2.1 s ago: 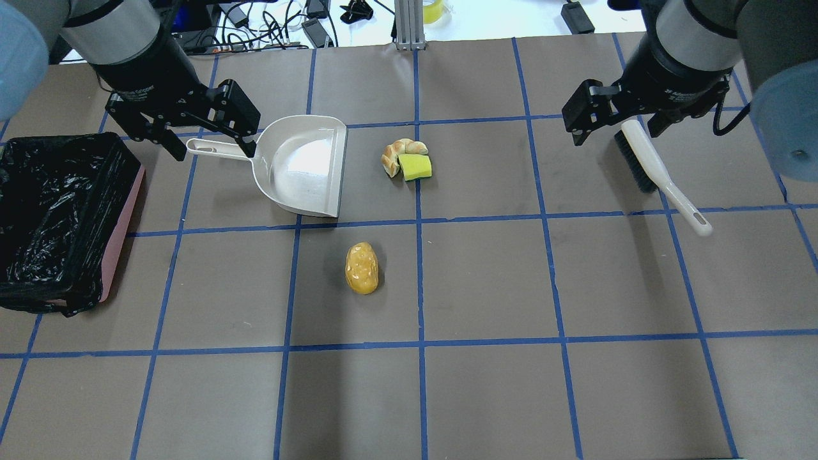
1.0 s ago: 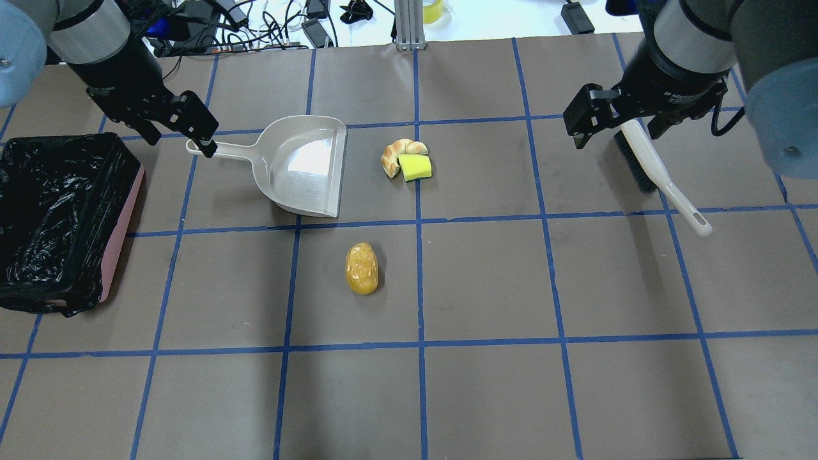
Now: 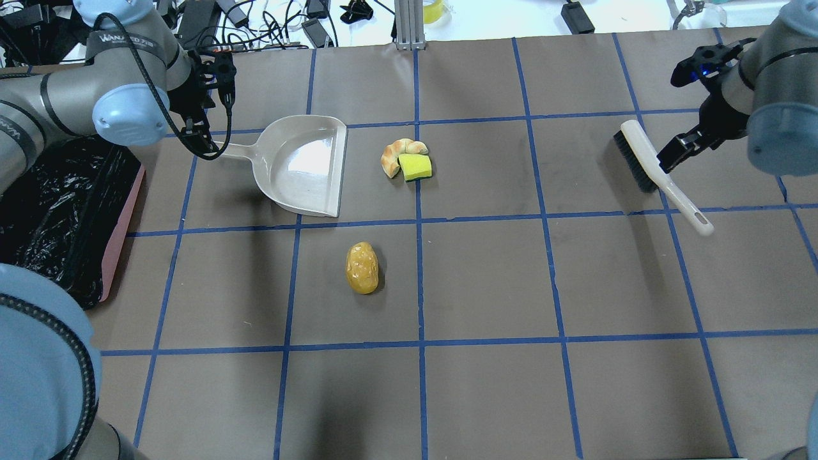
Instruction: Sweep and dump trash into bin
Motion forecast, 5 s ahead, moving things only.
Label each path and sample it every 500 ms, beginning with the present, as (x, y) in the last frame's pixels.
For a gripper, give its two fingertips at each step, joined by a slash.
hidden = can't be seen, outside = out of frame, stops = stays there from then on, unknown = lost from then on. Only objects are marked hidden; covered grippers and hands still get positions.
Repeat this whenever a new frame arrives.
white hand brush with black bristles: (656, 172) (656, 172) (654, 174) (652, 176) (649, 171) (641, 174) (646, 180) (653, 187) (650, 179) (586, 165) (509, 163)
robot's left gripper: (215, 115)/(217, 155) (228, 138)/(228, 176) (238, 141)/(237, 178) (250, 154)/(248, 189) (257, 154)/(255, 187) (259, 168)/(258, 177) (258, 171)/(258, 175) stops
robot's right gripper: (662, 172)/(705, 151) (665, 198)/(703, 179) (664, 218)/(699, 200) (681, 221)/(692, 216) (677, 213)/(681, 211) (667, 216)/(682, 210) (662, 221)/(687, 211) (669, 225)/(682, 220) (674, 214)/(686, 210) (591, 204)/(604, 203) (506, 200)/(519, 199)

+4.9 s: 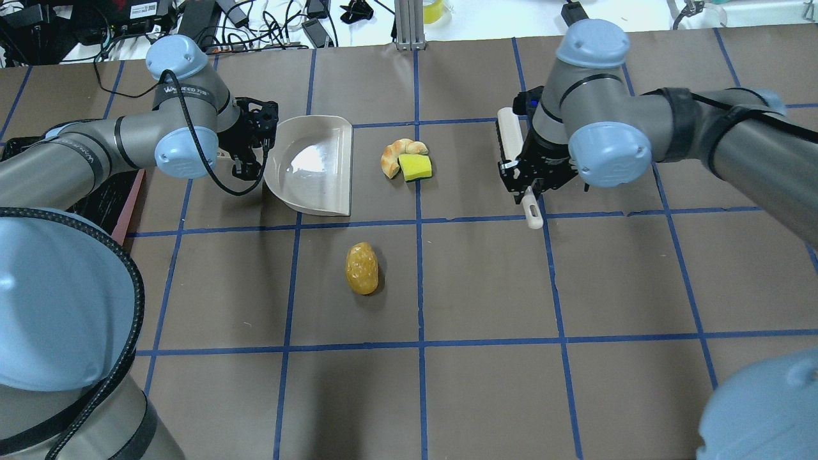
white dustpan: (295, 164) (294, 164) (293, 164) (294, 165) (294, 165) (293, 164) (292, 164) (285, 193) (283, 226) (284, 242) (285, 244)
white hand brush with black bristles: (518, 164) (473, 161) (429, 160) (372, 162) (333, 166) (351, 156) (382, 142) (420, 204) (426, 272) (401, 305) (373, 309)
toy croissant: (401, 155) (401, 155) (393, 153) (348, 145) hidden hidden (321, 139) (317, 167) (316, 198) (318, 212) (317, 214)
yellow sponge piece: (415, 167) (415, 167) (405, 165) (357, 157) hidden hidden (316, 165) (310, 194) (308, 228) (311, 242) (307, 241)
robot's left gripper: (264, 168)/(263, 172) (263, 167)/(262, 171) (260, 166)/(260, 170) (262, 169)/(261, 173) (262, 170)/(261, 173) (261, 169)/(261, 173) (259, 167)/(258, 171) (248, 191)/(248, 195) (249, 232)/(249, 236) (251, 248)/(250, 252) (251, 248)/(250, 252)
robot's right gripper: (520, 200)/(532, 200) (466, 198)/(479, 198) (428, 195)/(440, 195) (374, 198)/(386, 199) (328, 202)/(341, 204) (333, 195)/(346, 197) (391, 184)/(405, 184) (432, 247)/(447, 247) (420, 309)/(435, 309) (399, 343)/(414, 344) (368, 346)/(383, 348)

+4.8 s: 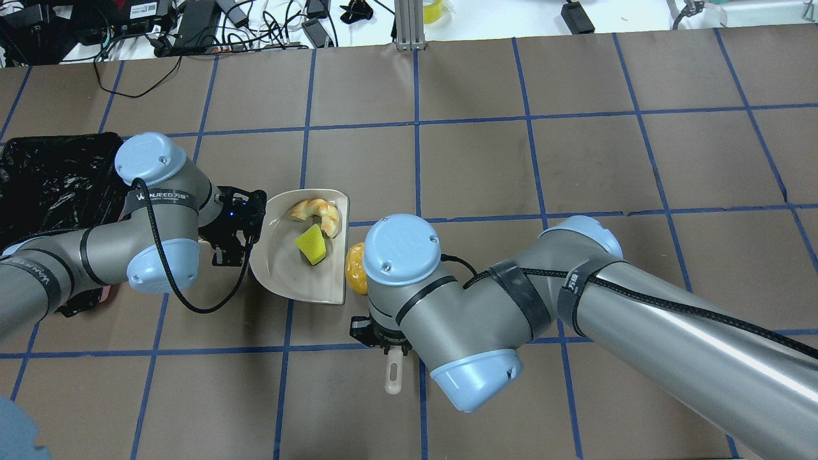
white dustpan: (285, 244) (285, 244) (285, 244) (276, 235) (233, 211) (147, 174) (61, 138) (20, 160) (2, 174) (1, 158) (4, 150)
white hand brush with black bristles: (392, 314) (350, 302) (315, 291) (333, 265) (405, 220) (499, 177) (593, 134) (632, 135) (648, 145) (651, 153) (651, 157)
toy croissant: (318, 215) (316, 213) (316, 212) (310, 205) (266, 181) (177, 143) (88, 105) (30, 131) (1, 160) (3, 171) hidden
yellow sponge piece: (312, 244) (302, 238) (295, 234) hidden (241, 201) (153, 165) (65, 129) hidden hidden hidden (22, 203)
yellow-brown toy potato: (362, 268) hidden hidden hidden (257, 224) (165, 189) (73, 154) hidden hidden (61, 241) (42, 259)
robot's left gripper: (251, 248)/(250, 253) (251, 248)/(250, 252) (250, 246)/(249, 250) (245, 243)/(244, 247) (220, 215)/(220, 219) (161, 172)/(162, 176) (40, 164)/(41, 168) outside outside outside outside
robot's right gripper: (388, 349)/(403, 350) (338, 339)/(352, 342) (288, 318)/(303, 322) (315, 303)/(330, 307) (398, 250)/(414, 252) (528, 179)/(544, 179) (607, 165)/(621, 165) (635, 169)/(649, 170) (653, 182)/(666, 183) (656, 190)/(669, 190) (655, 194)/(668, 194)

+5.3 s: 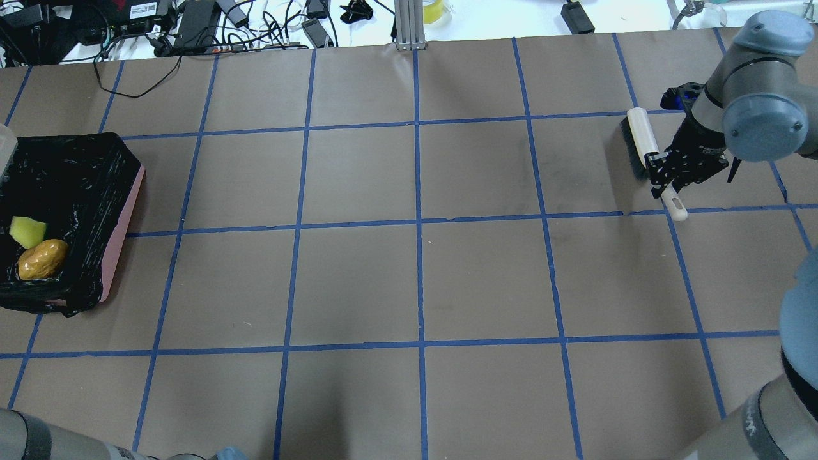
white dustpan: (4, 152) (37, 144) (131, 128) (214, 130) (254, 141) (268, 152) (277, 158) (281, 158) stops
robot's left gripper: outside outside (104, 116)/(102, 121) (195, 131)/(194, 135) (228, 143)/(227, 147) (241, 152)/(240, 156) (248, 154)/(245, 166) (256, 131)/(254, 165) (242, 112)/(257, 145) (202, 107)/(242, 129) (163, 111)/(220, 127)
robot's right gripper: (654, 195)/(668, 195) (650, 195)/(673, 195) (657, 177)/(688, 178) (676, 125)/(736, 127) (606, 104)/(672, 97) (590, 102)/(658, 90) (593, 124)/(663, 112) (595, 131)/(666, 119) stops

